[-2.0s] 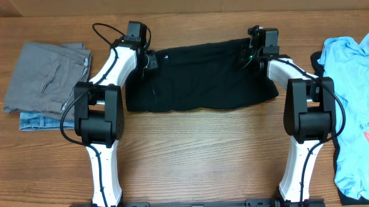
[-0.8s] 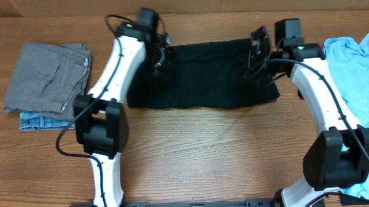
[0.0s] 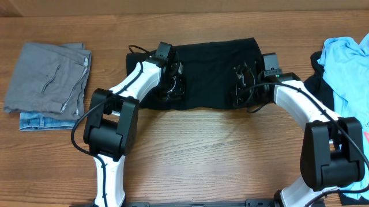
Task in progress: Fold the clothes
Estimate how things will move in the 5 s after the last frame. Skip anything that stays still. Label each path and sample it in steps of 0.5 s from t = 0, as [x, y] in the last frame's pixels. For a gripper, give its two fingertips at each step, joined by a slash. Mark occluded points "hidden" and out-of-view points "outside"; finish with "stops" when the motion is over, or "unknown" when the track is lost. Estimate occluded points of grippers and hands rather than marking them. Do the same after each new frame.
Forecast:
black shorts: [199, 77] [199, 77] [200, 77] [201, 77] [201, 77] [201, 77] [211, 78] [215, 78] stops
robot's left gripper: [183, 97]/[183, 97] [182, 98]/[182, 98] [174, 98]/[174, 98] [164, 81]/[164, 81] [176, 65]/[176, 65] [177, 67]/[177, 67] [155, 51]/[155, 51] [150, 65]/[150, 65] [128, 91]/[152, 82] [142, 98]/[163, 88] [143, 98]/[164, 89]
robot's right gripper: [229, 98]/[229, 98] [239, 103]/[239, 103] [265, 103]/[265, 103] [279, 96]/[279, 96] [256, 62]/[256, 62] [251, 77]/[251, 77] [272, 80]/[272, 80] [260, 80]/[261, 80] [231, 76]/[238, 75] [221, 72]/[228, 71] [215, 82]/[217, 82]

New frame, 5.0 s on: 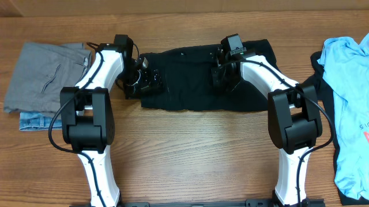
black shorts: [215, 78] [215, 78] [203, 88] [193, 94] [190, 95] stops
robot's left gripper: [143, 97]/[164, 89] [158, 95]/[161, 93] [150, 105]/[151, 105] [131, 99]/[131, 99] [132, 91]/[133, 91] [137, 92]/[138, 92] [134, 81]/[134, 81] stops
robot's right gripper: [215, 82]/[217, 82] [215, 82]/[217, 82] [211, 91]/[211, 91] [193, 101]/[193, 101] [190, 94]/[190, 94] [176, 110]/[177, 110] [179, 113]/[179, 112] [177, 115]/[177, 115] [187, 78]/[187, 78] [179, 97]/[179, 97] [178, 93]/[178, 93]

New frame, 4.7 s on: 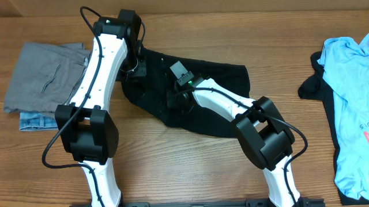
black shorts: [189, 94] [189, 94] [189, 94] [188, 94] [188, 94] [193, 95] [199, 95] [207, 96] [212, 97] [216, 98] [218, 97]
robot's left gripper: [133, 82]/[134, 82] [133, 82]/[134, 82] [133, 82]/[134, 82] [133, 82]/[134, 82] [135, 82]/[136, 82] [143, 82]/[143, 82] [147, 73]/[147, 73] [171, 79]/[172, 79] [182, 80]/[183, 80] [198, 89]/[199, 90] [210, 94]/[210, 95]
robot's right gripper: [176, 99]/[176, 99] [187, 68]/[187, 68] [177, 75]/[177, 75] [174, 76]/[174, 76] [175, 64]/[175, 64] [166, 75]/[166, 75] [227, 54]/[227, 54] [249, 73]/[249, 73] [265, 75]/[265, 75] [271, 77]/[271, 77] [272, 77]/[272, 77]

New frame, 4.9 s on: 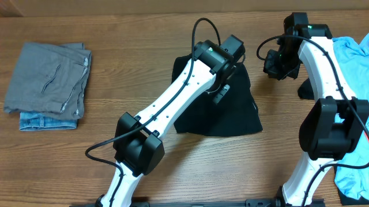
black shorts: [216, 97] [223, 97] [225, 98] [217, 99] [207, 100] [204, 100] [206, 101] stops
robot's left gripper: [207, 94]/[207, 95] [222, 90]/[222, 90] [217, 95]/[217, 95] [205, 98]/[206, 99] [206, 95]/[207, 96] [208, 94]/[209, 95] [212, 95]/[213, 95] [220, 88]/[244, 99] [191, 61]/[209, 62] [201, 68]/[202, 68] [201, 71]/[203, 71]
robot's right gripper: [272, 77]/[272, 77] [270, 78]/[270, 78] [260, 93]/[260, 93] [232, 98]/[232, 98] [228, 98]/[228, 98] [242, 97]/[242, 97] [254, 96]/[254, 96] [256, 96]/[256, 96] [263, 73]/[263, 73] [224, 74]/[224, 74] [209, 81]/[209, 81]

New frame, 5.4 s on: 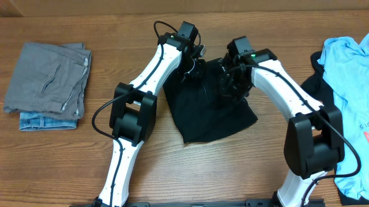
robot's left gripper: [200, 79]/[201, 79] [200, 78]/[202, 78] [213, 60]/[217, 60] [215, 56]/[220, 56] [218, 57]/[222, 57] [215, 68]/[219, 68] [215, 66]/[223, 66] [209, 33]/[218, 33] [207, 75]/[208, 75] [212, 95]/[212, 95] [218, 113]/[218, 113]
robot's right gripper: [223, 95]/[223, 95] [247, 105]/[247, 105] [247, 117]/[247, 117] [252, 111]/[252, 111] [233, 96]/[233, 96] [242, 117]/[242, 117] [242, 119]/[242, 119] [247, 124]/[247, 124] [234, 109]/[234, 109] [235, 105]/[235, 105] [235, 109]/[235, 109]

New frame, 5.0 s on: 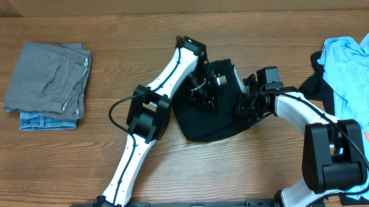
robot's left gripper: [218, 113]/[218, 113] [215, 132]/[215, 132] [220, 98]/[220, 98] [216, 69]/[216, 69] [220, 68]/[221, 68] [217, 63]/[218, 63] [165, 59]/[166, 58] [171, 80]/[172, 79] [140, 60]/[146, 58] [126, 74]/[153, 67] [139, 110]/[169, 107]
robot's right gripper: [235, 109]/[235, 109] [233, 108]/[233, 108] [232, 110]/[232, 110] [231, 101]/[231, 101] [223, 125]/[224, 125] [224, 127]/[224, 127] [224, 127]/[224, 127] [224, 126]/[224, 126] [225, 123]/[226, 124] [243, 101]/[250, 102] [250, 93]/[258, 94]

